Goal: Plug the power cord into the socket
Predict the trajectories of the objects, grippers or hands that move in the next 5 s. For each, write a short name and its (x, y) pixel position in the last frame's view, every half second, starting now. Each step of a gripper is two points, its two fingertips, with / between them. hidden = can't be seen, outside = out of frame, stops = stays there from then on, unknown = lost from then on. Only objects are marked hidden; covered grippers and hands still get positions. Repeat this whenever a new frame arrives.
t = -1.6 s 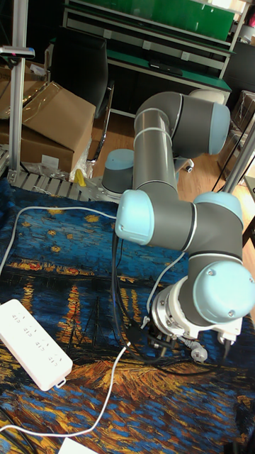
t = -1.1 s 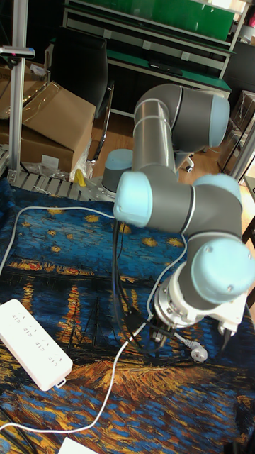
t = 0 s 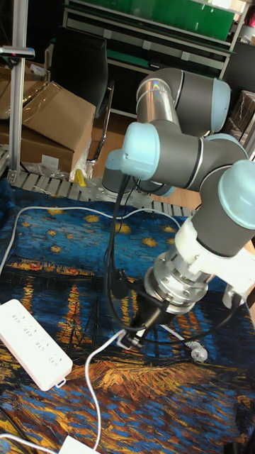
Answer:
white plug with power cord: (130, 336) (112, 336) (94, 336) (83, 341) (75, 347) (66, 352) (58, 349) (49, 344) (49, 345) stops
black two-finger gripper: (126, 343)/(134, 332) (107, 343)/(116, 332) (89, 343)/(98, 332) (79, 347)/(88, 336) (71, 351)/(80, 341) (64, 355)/(73, 345) (55, 352)/(64, 343) (46, 347)/(56, 338) (46, 348)/(56, 339) stops

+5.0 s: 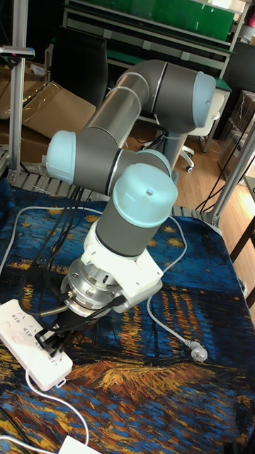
white plug with power cord: (48, 346) (47, 346) (47, 345) (47, 346) (48, 347) (49, 349) (50, 351) (53, 349) (56, 347) (57, 351) (57, 354)
white power strip: (31, 344) (31, 344) (31, 344) (31, 344) (31, 344) (32, 344) (33, 345) (34, 345) (36, 345) stops
black two-finger gripper: (45, 349)/(55, 340) (44, 349)/(55, 340) (44, 348)/(54, 340) (44, 349)/(55, 340) (45, 351)/(55, 342) (46, 352)/(56, 343) (47, 354)/(57, 345) (50, 353)/(60, 344) (53, 351)/(63, 342) (54, 355)/(63, 346) (54, 358)/(64, 349)

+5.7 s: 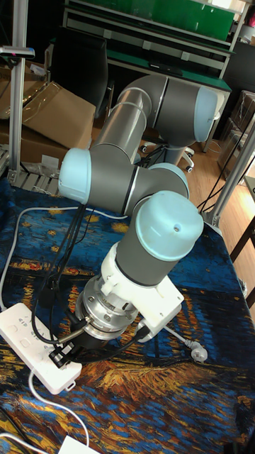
white plug with power cord: (57, 356) (56, 357) (54, 359) (53, 360) (55, 358) (50, 359) (49, 359) (51, 358) stops
black two-finger gripper: (55, 360)/(64, 351) (53, 363)/(62, 353) (51, 365)/(61, 355) (50, 366)/(60, 356) (52, 363)/(61, 353) (46, 364)/(56, 355) (45, 364)/(55, 354) (47, 362)/(57, 352) stops

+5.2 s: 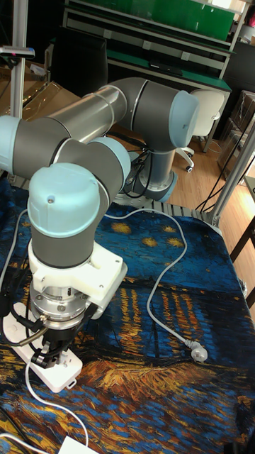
white plug with power cord: (52, 358) (51, 359) (52, 356) (54, 352) (56, 349) (57, 348) (58, 349) (58, 349) (60, 350) (62, 351) (63, 352)
white power strip: (39, 347) (39, 347) (41, 346) (42, 345) (44, 344) (44, 343) (44, 343) (44, 343) (45, 344) stops
black two-finger gripper: (47, 361)/(56, 352) (44, 364)/(54, 355) (46, 361)/(56, 352) (49, 357)/(59, 348) (52, 354)/(61, 345) (52, 354)/(61, 344) (53, 354)/(62, 345) (54, 355)/(63, 346) (55, 356)/(64, 347) (57, 357)/(66, 348) (58, 358)/(68, 348)

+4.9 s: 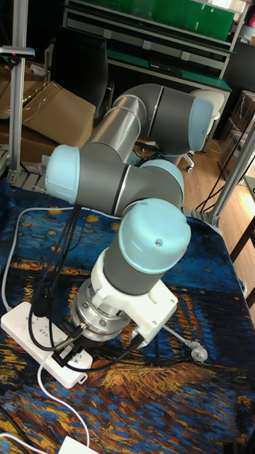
white plug with power cord: (63, 352) (63, 350) (64, 345) (66, 340) (68, 334) (65, 335) (63, 337) (63, 340) (68, 345) (71, 347) (73, 348)
black two-finger gripper: (59, 358)/(68, 348) (58, 356)/(68, 347) (60, 351)/(69, 341) (62, 345)/(71, 336) (65, 340)/(74, 330) (62, 341)/(71, 332) (59, 343)/(68, 334) (59, 347)/(69, 337) (64, 351)/(73, 341) (68, 353)/(77, 343) (70, 354)/(79, 344)

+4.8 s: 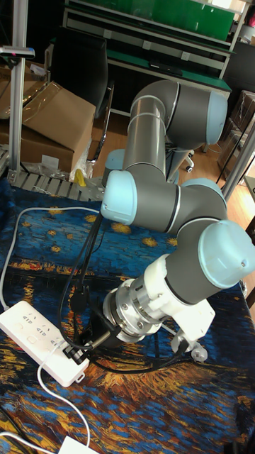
black two-finger gripper: (70, 354)/(78, 345) (70, 353)/(79, 343) (70, 352)/(79, 342) (70, 352)/(79, 342) (70, 353)/(79, 343) (70, 354)/(79, 345) (71, 355)/(79, 345) (73, 354)/(81, 344) (74, 354)/(82, 344) stops

